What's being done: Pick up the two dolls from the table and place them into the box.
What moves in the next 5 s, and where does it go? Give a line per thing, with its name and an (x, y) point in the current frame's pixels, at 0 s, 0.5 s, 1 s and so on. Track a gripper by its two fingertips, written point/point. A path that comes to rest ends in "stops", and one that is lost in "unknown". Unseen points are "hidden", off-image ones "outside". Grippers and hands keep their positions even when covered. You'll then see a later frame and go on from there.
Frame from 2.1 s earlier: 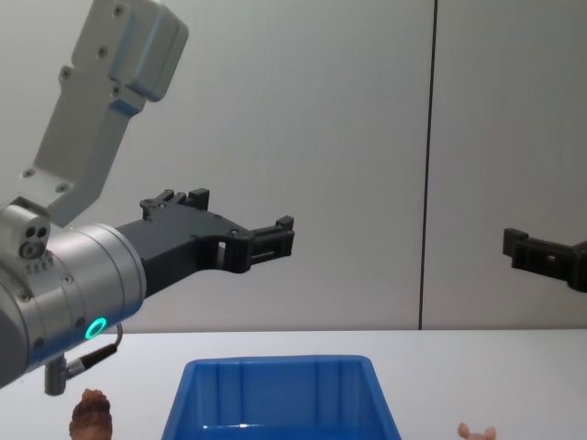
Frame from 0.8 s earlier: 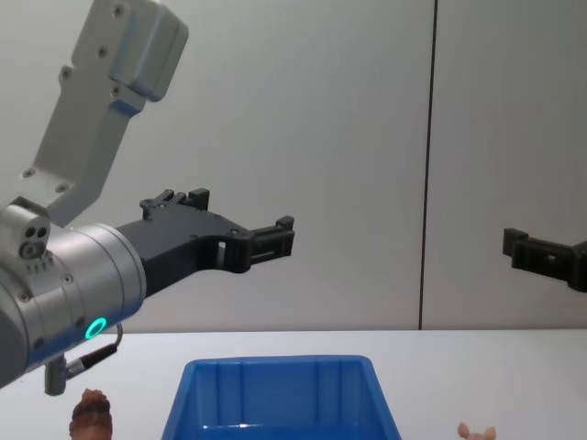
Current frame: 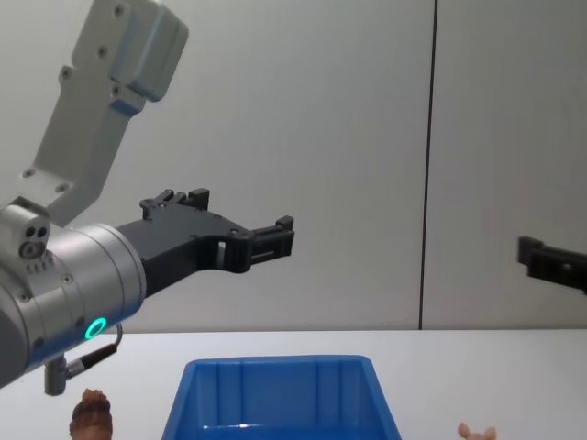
blue ball: hidden hidden hidden hidden hidden hidden hidden hidden (584, 393) (551, 351) (508, 298)
right gripper: (524, 249)/(585, 231) outside outside outside outside outside outside outside (572, 404)/(585, 387) (538, 360)/(560, 344) (495, 304)/(527, 289)

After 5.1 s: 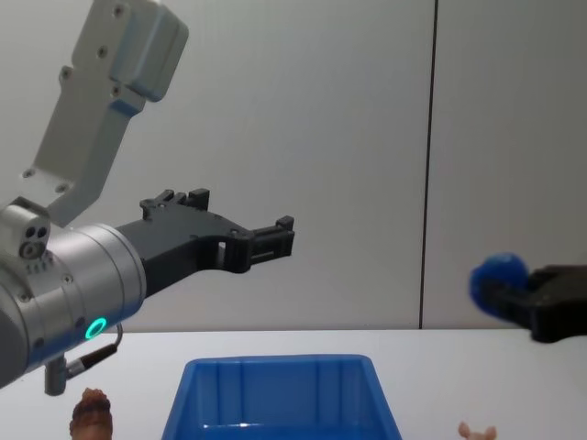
right gripper: (486, 293)/(520, 279) (382, 355)/(420, 334) (278, 417)/(320, 390) (256, 419)/(314, 384) (325, 364)/(390, 331) (410, 334)/(477, 310) (462, 361)/(534, 344) (480, 406)/(558, 385) (481, 436)/(559, 420) (477, 438)/(549, 436) outside

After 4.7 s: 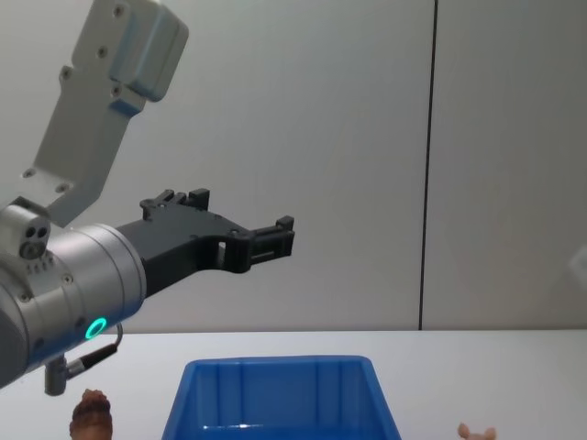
pink toy pig: (477, 435) (477, 435) (471, 435) (465, 398) (459, 361) (452, 324) (391, 311) hidden hidden hidden hidden
left gripper: (201, 196)/(287, 225) (201, 196)/(287, 225) (201, 196)/(287, 225) (201, 196)/(287, 225) (201, 196)/(287, 225) (201, 196)/(287, 225) (201, 196)/(287, 225) (201, 196)/(287, 225) (201, 196)/(287, 225) (201, 196)/(287, 225) (178, 212)/(265, 240)
right gripper: outside outside outside outside outside (432, 351)/(475, 334) (372, 340)/(414, 322) (303, 372)/(349, 348) (264, 404)/(320, 370) (297, 366)/(359, 336) (366, 314)/(422, 293)

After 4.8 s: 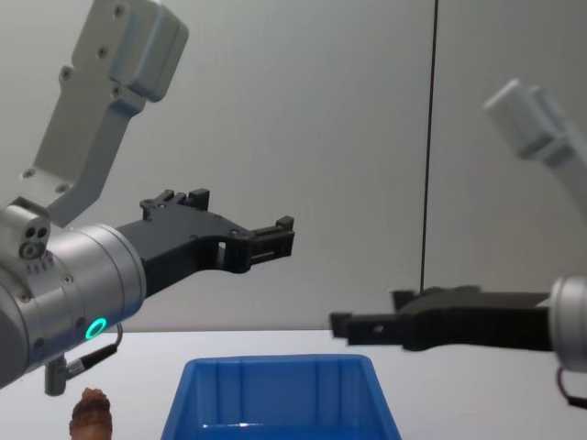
brown toy lion: (91, 425) (91, 425) (91, 425) (91, 425) (91, 425) (91, 425) (90, 425) (90, 424) (88, 424) (87, 424) (91, 406)
left gripper: (201, 196)/(287, 225) (145, 236)/(233, 264) (89, 276)/(178, 303) (33, 316)/(124, 342) (6, 407)/(82, 417) (15, 437)/(87, 438) outside outside outside (92, 438)/(106, 438) (98, 419)/(114, 423)
right gripper: (336, 324)/(397, 302) (412, 299)/(460, 279) (488, 274)/(524, 256) (564, 248)/(585, 234) (577, 248)/(585, 233) (581, 247)/(585, 233) stops

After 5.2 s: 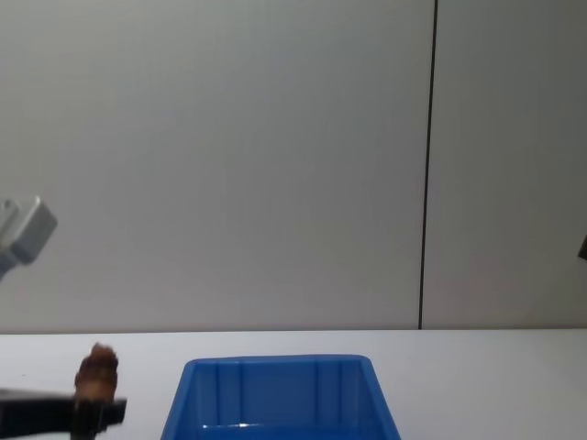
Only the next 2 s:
brown toy lion: (94, 394) (139, 302) (205, 273) (245, 348) (284, 422)
left gripper: (103, 404)/(119, 412) (154, 309)/(168, 315) (222, 281)/(233, 286) (225, 308)/(254, 316) (229, 334)/(275, 345)

